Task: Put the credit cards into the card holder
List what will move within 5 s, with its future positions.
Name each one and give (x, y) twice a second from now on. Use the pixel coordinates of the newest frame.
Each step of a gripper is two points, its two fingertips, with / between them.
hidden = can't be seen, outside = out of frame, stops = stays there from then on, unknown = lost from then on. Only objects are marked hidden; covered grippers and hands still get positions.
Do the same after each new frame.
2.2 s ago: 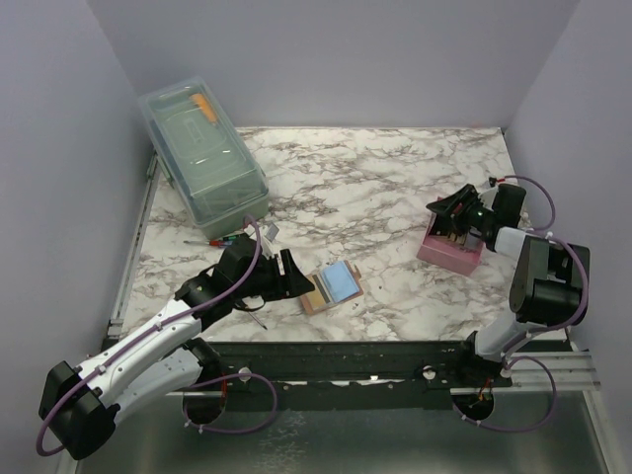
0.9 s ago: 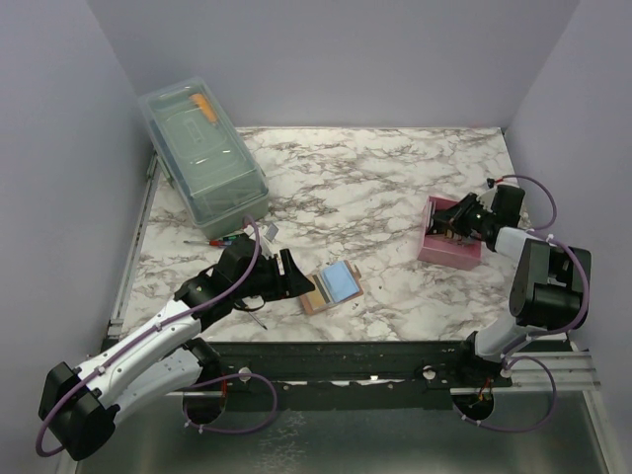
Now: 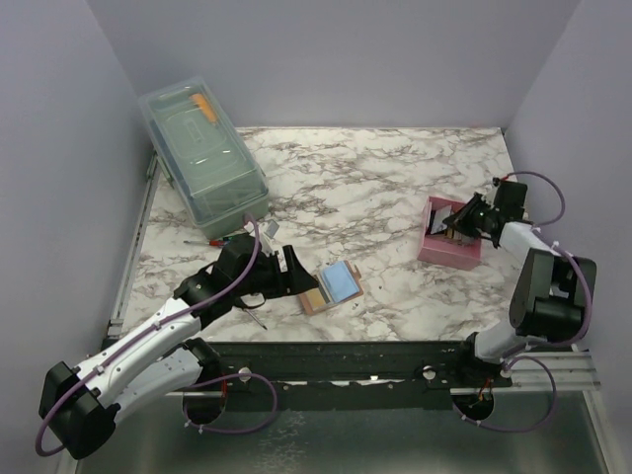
pale blue-grey credit card: (440, 219) (395, 217) (337, 262) (329, 259) (323, 270) (319, 286) (318, 292) (318, 292) (320, 291) stops
robot's left gripper: (298, 287)/(318, 283) (312, 275)/(329, 269) (319, 275)/(328, 267) (321, 270)/(325, 266) (319, 274)/(319, 274) (319, 292)/(319, 292) (317, 295)/(317, 295) (318, 295)/(318, 295) (317, 294)/(317, 294) (321, 290)/(321, 290) (320, 286)/(320, 286)
robot's right gripper: (446, 220)/(446, 220) (400, 222)/(400, 222) (347, 262)/(347, 262) (337, 262)/(337, 262) (337, 266)/(343, 268) (339, 276)/(340, 276) stops

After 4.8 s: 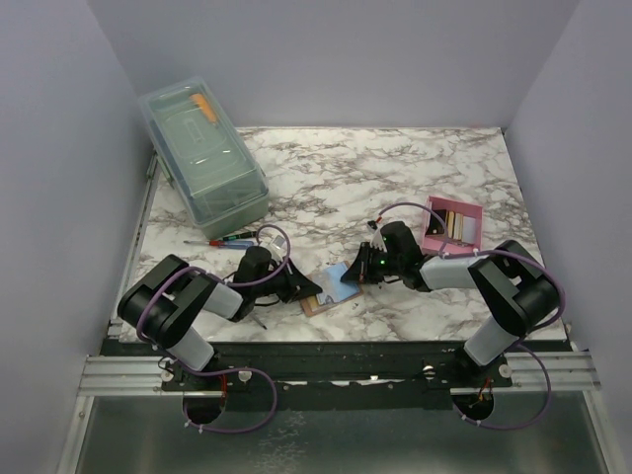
pale blue-grey credit card: (323, 288) (324, 287) (326, 286) (327, 286) (332, 285) (337, 282) stops
robot's left gripper: (321, 287)/(321, 287) (320, 286)/(320, 286) (321, 287)/(321, 287) (323, 288)/(323, 288) (328, 284)/(328, 284) (335, 280)/(335, 280) (332, 281)/(340, 275) (319, 284)/(332, 277) (324, 281)/(328, 280) stops
robot's right gripper: (343, 278)/(343, 278) (342, 278)/(342, 278) (342, 279)/(342, 279) (348, 271)/(354, 272) (347, 274)/(348, 274) (348, 273)/(348, 274) (348, 276)/(349, 276) (349, 280)/(350, 280) (349, 279)/(352, 280) (345, 280)/(350, 281) (343, 282)/(348, 283)

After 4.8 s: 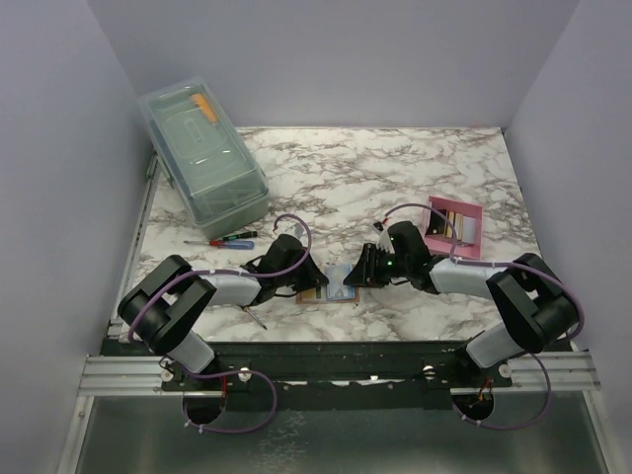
brown leather card holder: (328, 283) (328, 283) (322, 284) (324, 285) (326, 286) (328, 286) (327, 286) (327, 286) (331, 286) (343, 285) (354, 281)
pale blue-grey credit card: (339, 283) (340, 284) (335, 285) (336, 285) (338, 286) (339, 286) (339, 286) (339, 286) (341, 286) (347, 286) (357, 282)
robot's left gripper: (327, 280)/(327, 280) (328, 280)/(329, 279) (304, 278)/(324, 273) (283, 286)/(306, 275) (299, 282)/(317, 271) (323, 279)/(339, 269) (299, 276)/(321, 267) (292, 288)/(314, 275) (309, 284)/(327, 273) (332, 290)/(350, 282) (342, 280)/(360, 274)
robot's right gripper: (344, 281)/(350, 283) (342, 282)/(348, 283) (353, 278)/(364, 279) (354, 277)/(370, 279) (353, 278)/(369, 280) (352, 278)/(368, 280) (352, 278)/(364, 279) (350, 280)/(361, 281) (349, 279)/(359, 281) (358, 274)/(370, 276) (371, 268)/(385, 272)

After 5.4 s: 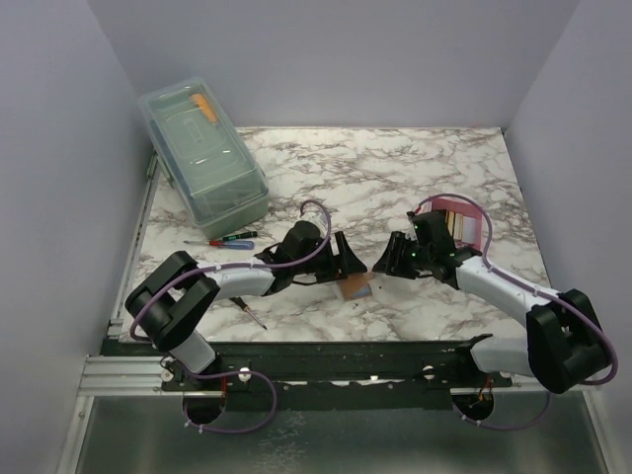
robot's left gripper: (348, 274)/(366, 268) (353, 274)/(357, 272) (352, 277)/(352, 277) stops
robot's right gripper: (374, 268)/(385, 271) (375, 270)/(379, 271) (374, 267)/(376, 268) (372, 266)/(376, 267) (373, 266)/(373, 266) (364, 271)/(364, 271) (361, 272)/(362, 272) stops

